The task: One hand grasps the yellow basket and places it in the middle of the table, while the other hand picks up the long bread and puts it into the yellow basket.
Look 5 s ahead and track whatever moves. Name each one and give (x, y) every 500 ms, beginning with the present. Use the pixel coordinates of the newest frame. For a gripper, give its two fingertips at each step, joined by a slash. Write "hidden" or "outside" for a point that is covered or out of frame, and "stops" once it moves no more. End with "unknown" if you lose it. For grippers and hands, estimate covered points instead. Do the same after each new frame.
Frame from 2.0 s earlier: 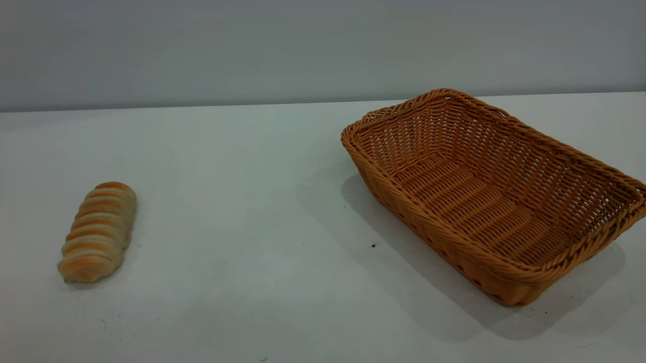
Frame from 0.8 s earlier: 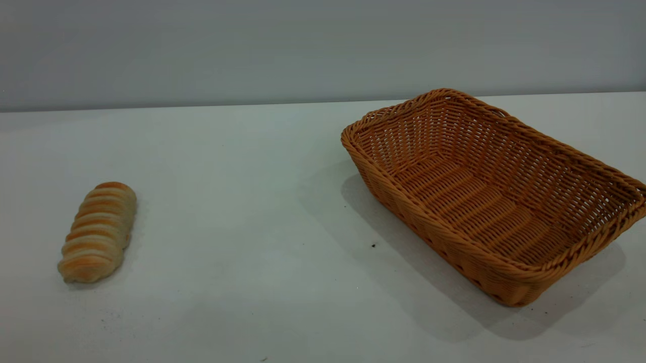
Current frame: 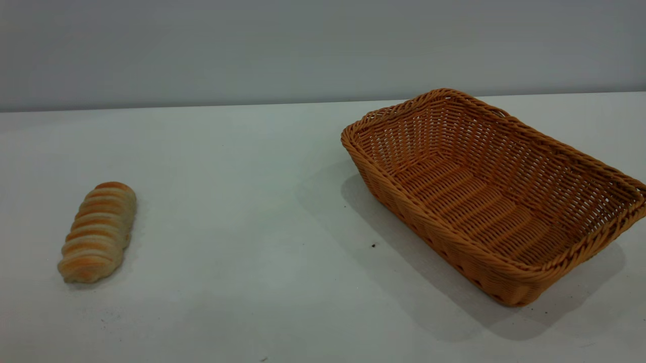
yellow-brown wicker basket: (494, 197) (494, 197) (494, 197) (494, 197) (494, 197) (494, 197) (459, 204) (401, 183) (311, 201) (296, 208) (296, 209)
robot's left gripper: outside outside outside outside outside outside outside outside outside outside outside/(6, 163)
robot's right gripper: outside outside outside (585, 146)/outside (584, 190)/outside (561, 230)/(620, 254) (573, 245)/(579, 248) (525, 180)/(529, 181) (428, 191)/(434, 192) (409, 178)/(451, 175) (445, 115)/(492, 104)

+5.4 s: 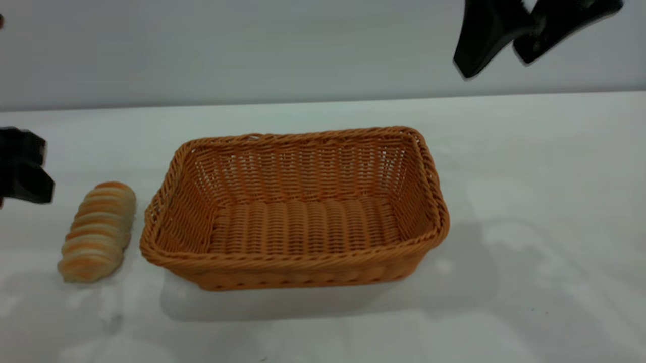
long ridged bread: (98, 232) (98, 232) (99, 231) (100, 230) (95, 146) (164, 123) (264, 161) (262, 203) stops
robot's left gripper: outside/(51, 192) (31, 222)/(77, 219) (65, 235)/(106, 234) (88, 239)/(98, 239) (72, 149)/(79, 149) (174, 107)/(181, 108) (252, 170)/(259, 173) (233, 142)/(273, 156) (138, 55)/(182, 84) outside outside
robot's right gripper: (467, 62)/(518, 52) outside outside outside outside outside outside outside outside outside outside

